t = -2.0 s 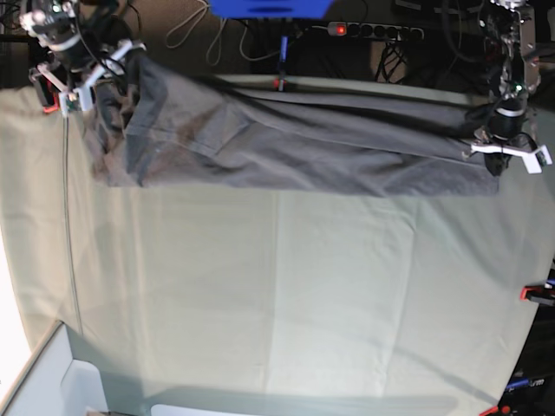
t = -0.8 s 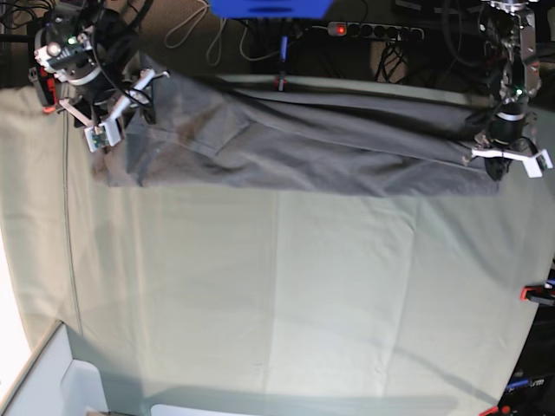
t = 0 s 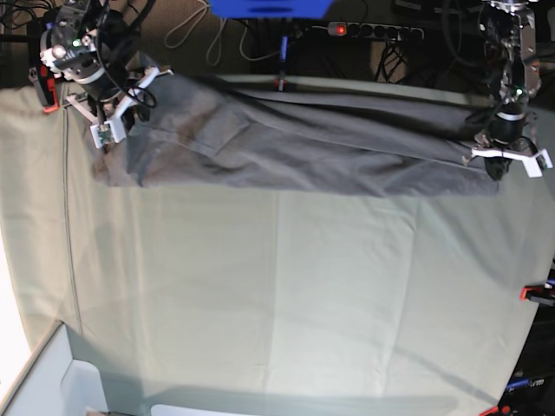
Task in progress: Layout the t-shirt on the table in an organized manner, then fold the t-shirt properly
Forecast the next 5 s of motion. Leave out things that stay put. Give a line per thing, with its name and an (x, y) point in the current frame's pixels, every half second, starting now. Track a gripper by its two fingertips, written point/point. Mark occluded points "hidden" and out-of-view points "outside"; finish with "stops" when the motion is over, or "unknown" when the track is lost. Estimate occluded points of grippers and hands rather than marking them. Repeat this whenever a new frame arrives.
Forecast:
grey t-shirt: (282, 141) (285, 141) (286, 142) (286, 141) (286, 141) (286, 141) (286, 141) (286, 143) (260, 141) (243, 140) (240, 140)
robot's left gripper: (497, 175)/(496, 176) (497, 174)/(496, 175) (498, 174)/(496, 175) (498, 174)/(496, 175) (507, 162)/(488, 175) (504, 149)/(486, 163) (498, 150)/(491, 156) (491, 176)/(488, 178) (378, 175)/(375, 176) (289, 169)/(285, 169) (275, 153)/(250, 147)
robot's right gripper: (145, 118)/(137, 120) (130, 165)/(129, 165) (138, 179)/(136, 179) (132, 171)/(111, 177) (167, 143)/(146, 150) (171, 134)/(150, 140) stops

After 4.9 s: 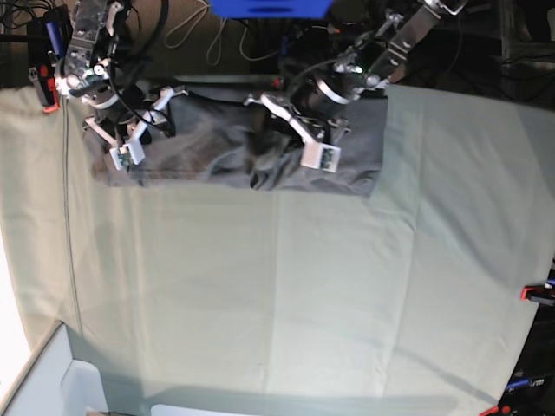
grey t-shirt: (240, 140) (240, 140) (242, 139) (242, 139) (243, 139) (246, 139) (283, 141) (313, 143) (319, 142) stops
robot's left gripper: (270, 153)/(260, 150) (270, 164)/(241, 154) (382, 201)/(353, 199) (455, 204)/(427, 209) (468, 201)/(442, 207) (526, 189)/(504, 202) (543, 177)/(522, 191) outside/(542, 178) outside/(540, 170) stops
robot's right gripper: (171, 134)/(151, 140) (155, 149)/(134, 155) (116, 157)/(94, 158) (117, 148)/(91, 147) (125, 142)/(121, 143) (127, 163)/(123, 164) (207, 155)/(202, 157) (335, 164)/(332, 168) (378, 153)/(375, 157) (373, 166)/(370, 171) (370, 177)/(350, 203)

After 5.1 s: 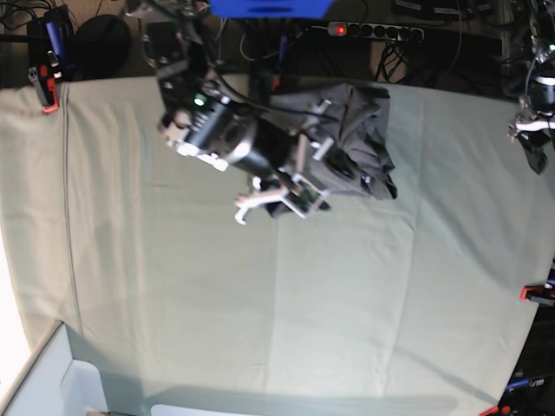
grey t-shirt: (320, 141) (320, 141) (320, 141) (320, 141) (320, 140) (322, 140) (321, 140) (320, 140) (319, 140) (315, 140) (306, 141)
robot's left gripper: outside/(538, 169) (551, 155)/(531, 169) (550, 149)/(530, 163) (550, 153)/(530, 167) (550, 156)/(530, 170) (550, 155)/(531, 169) (539, 153)/(520, 167) (507, 164)/(484, 176) (445, 157)/(412, 165) (404, 145)/(366, 153) (383, 150)/(355, 155)
robot's right gripper: (348, 175)/(327, 201) (351, 121)/(343, 134) (403, 98)/(396, 114) (333, 151)/(331, 155) (331, 141)/(330, 142) (396, 110)/(395, 112) (299, 182)/(298, 183) (263, 167)/(262, 168) (227, 184)/(226, 185) (222, 182)/(221, 183) (192, 183)/(191, 184)

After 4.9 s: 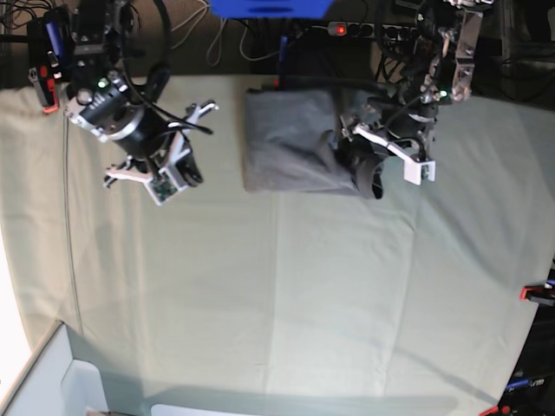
grey t-shirt: (311, 141) (287, 140) (263, 140) (233, 147) (227, 153) (228, 164) (229, 166) (229, 166) (231, 164) stops
robot's left gripper: (385, 150)/(349, 157) (375, 160)/(370, 161) (279, 193)/(275, 189) (227, 200)/(225, 194) (209, 208)/(207, 200) (216, 259)/(204, 230) (256, 280)/(237, 252) (484, 239)/(456, 235) (513, 196)/(485, 194) (511, 188)/(483, 185) (511, 172)/(483, 168)
robot's right gripper: (198, 181)/(197, 182) (163, 186)/(161, 187) (122, 176)/(120, 177) (112, 164)/(111, 165) (112, 160)/(110, 160) (114, 159)/(112, 160) (136, 155)/(134, 156) (244, 153)/(242, 154) (273, 118)/(272, 119) (254, 141)/(252, 142) (233, 179)/(232, 180)

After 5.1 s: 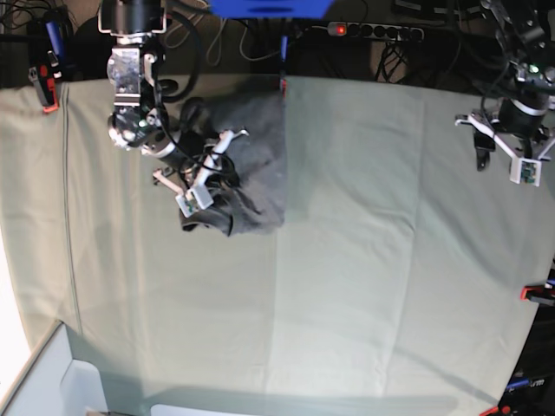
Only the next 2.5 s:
robot's left gripper: (510, 169)/(482, 165) (470, 120)/(452, 118) (406, 45)/(405, 45) (365, 21)/(365, 21) (392, 28)/(392, 28) (383, 26)/(383, 26)
robot's right gripper: (234, 184)/(233, 184) (218, 131)/(217, 132) (178, 62)/(177, 62) (173, 22)/(171, 22) (157, 10)/(156, 10) (127, 16)/(126, 16)

